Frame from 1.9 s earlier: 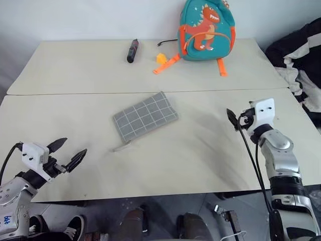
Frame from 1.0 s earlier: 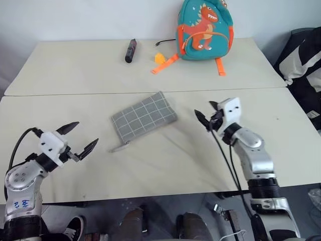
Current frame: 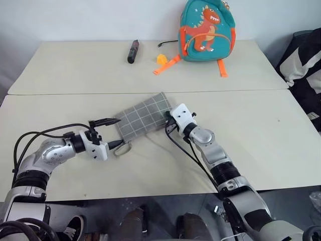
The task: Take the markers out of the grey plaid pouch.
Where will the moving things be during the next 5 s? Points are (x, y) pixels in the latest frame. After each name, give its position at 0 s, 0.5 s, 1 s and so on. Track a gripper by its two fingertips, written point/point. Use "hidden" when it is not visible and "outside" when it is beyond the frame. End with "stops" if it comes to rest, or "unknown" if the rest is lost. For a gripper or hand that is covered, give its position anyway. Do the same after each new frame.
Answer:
left gripper: (121, 120)/(124, 141) (123, 121)/(126, 139) (129, 130)/(131, 138) (131, 132)/(132, 135) (132, 134)/(132, 135) (132, 137)/(132, 138) (132, 140)/(132, 142) (129, 137)/(131, 144) (131, 131)/(133, 141) (135, 131)/(134, 138) (134, 132)/(132, 137)
right gripper: (165, 112)/(168, 111) (165, 114)/(168, 112) (165, 114)/(168, 113) (165, 112)/(168, 111) (168, 120)/(173, 108) (163, 129)/(164, 115) (154, 119)/(153, 117) (155, 119)/(155, 117) (156, 117)/(155, 115) (156, 116)/(155, 114) (160, 121)/(167, 109)

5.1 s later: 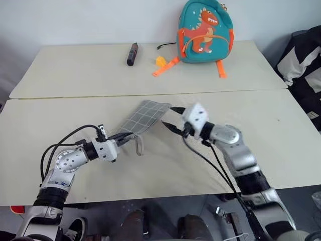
grey plaid pouch: (142, 119) (147, 122) (152, 123) (155, 129) (156, 138) (157, 135) (158, 134) (159, 133) (160, 131) stops
left gripper: (134, 133)/(132, 138) (138, 134)/(135, 139) (142, 133)/(139, 138) (143, 138)/(139, 144) (138, 148)/(134, 152) (133, 143)/(130, 148) (132, 141)/(130, 149) (133, 142)/(133, 148) (132, 141)/(134, 146) (133, 137)/(135, 142) (134, 137)/(136, 142)
right gripper: (161, 122)/(170, 108) (149, 150)/(155, 142) (146, 151)/(150, 146) (154, 152)/(155, 150) (190, 144)/(190, 142) (204, 137)/(205, 135) (195, 142)/(199, 135) (188, 145)/(192, 134) (177, 141)/(183, 129) (174, 132)/(175, 130) (171, 133)/(173, 130)

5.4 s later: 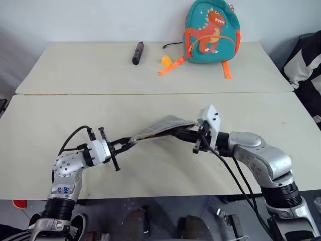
grey plaid pouch: (162, 129) (163, 134) (159, 136) (158, 135) (158, 134) (157, 133) (159, 132) (163, 131) (165, 131) stops
black marker with red cap: hidden hidden hidden hidden hidden hidden hidden (166, 131) (179, 129) (212, 129) (236, 131)
left gripper: (134, 138)/(136, 143) (142, 145)/(142, 149) (143, 142)/(141, 147) (145, 140)/(141, 147) (145, 140)/(142, 146) (145, 139)/(143, 146) (144, 139)/(143, 145) (140, 137)/(140, 143) (138, 136)/(139, 142) (137, 136)/(138, 141) (135, 135)/(138, 140)
right gripper: (170, 133)/(171, 131) (157, 140)/(158, 136) (154, 139)/(155, 134) (152, 140)/(154, 131) (150, 138)/(151, 131) (147, 137)/(149, 132) (152, 136)/(153, 131) (162, 135)/(163, 129) (178, 133)/(180, 126) (210, 133)/(213, 127) (232, 134)/(240, 127)

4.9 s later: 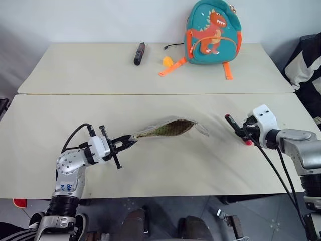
grey plaid pouch: (165, 129) (165, 129) (167, 130) (169, 132) (169, 133) (169, 134) (170, 134) (169, 133) (162, 132) (159, 132) (162, 130)
left gripper: (135, 135)/(138, 140) (135, 135)/(138, 140) (138, 134)/(141, 139) (141, 134)/(143, 139) (141, 135)/(143, 140) (142, 135)/(143, 141) (146, 137)/(147, 143) (152, 138)/(152, 144) (153, 138)/(153, 144) (153, 138)/(153, 145) (150, 137)/(152, 143)
right gripper: (235, 133)/(240, 128) (216, 114)/(226, 102) (183, 129)/(187, 115) (178, 124)/(179, 119) (180, 128)/(183, 120) (175, 133)/(178, 126) (165, 136)/(167, 131) (159, 137)/(160, 131) (153, 135)/(155, 128) stops

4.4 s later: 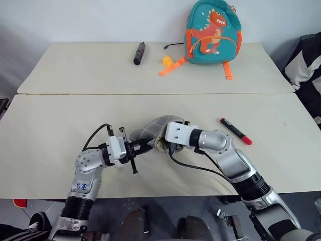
grey plaid pouch: (159, 132) (162, 131) (165, 129) (167, 128) (165, 126) (162, 132) (160, 130) (158, 129) (157, 128) (153, 129) (152, 130)
left gripper: (153, 138)/(153, 145) (151, 137)/(152, 143) (148, 136)/(151, 142) (146, 135)/(149, 139) (146, 130)/(149, 132) (142, 134)/(145, 137) (141, 132)/(144, 134) (141, 133)/(144, 136) (140, 135)/(144, 139) (139, 136)/(143, 141) (141, 138)/(144, 143)
right gripper: (150, 135)/(152, 127) (152, 134)/(154, 127) (154, 134)/(156, 127) (157, 133)/(159, 125) (165, 128)/(170, 114) (154, 134)/(159, 127) (154, 132)/(156, 127) (150, 132)/(152, 126) (145, 132)/(146, 126) (142, 133)/(143, 126) (140, 133)/(142, 126)

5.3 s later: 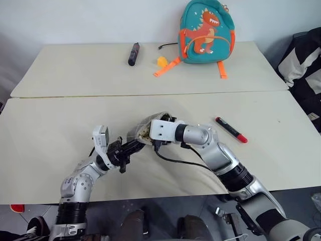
grey plaid pouch: (150, 130) (146, 132) (160, 132) (174, 133) (171, 134) (170, 134) (171, 134) (171, 133) (170, 132) (169, 131) (169, 128)
left gripper: (142, 139)/(145, 144) (140, 143)/(143, 148) (148, 140)/(151, 144) (156, 137)/(160, 141) (152, 134)/(156, 137) (151, 133)/(154, 135) (153, 135)/(157, 138) (153, 135)/(157, 138) (153, 135)/(156, 137) stops
right gripper: (137, 133)/(139, 126) (132, 134)/(134, 128) (151, 133)/(153, 127) (169, 133)/(173, 127) (170, 131)/(173, 126) (169, 132)/(171, 127) (166, 137)/(167, 130) (164, 136)/(165, 130) (164, 134)/(167, 128) (165, 133)/(169, 126) (163, 133)/(165, 127)

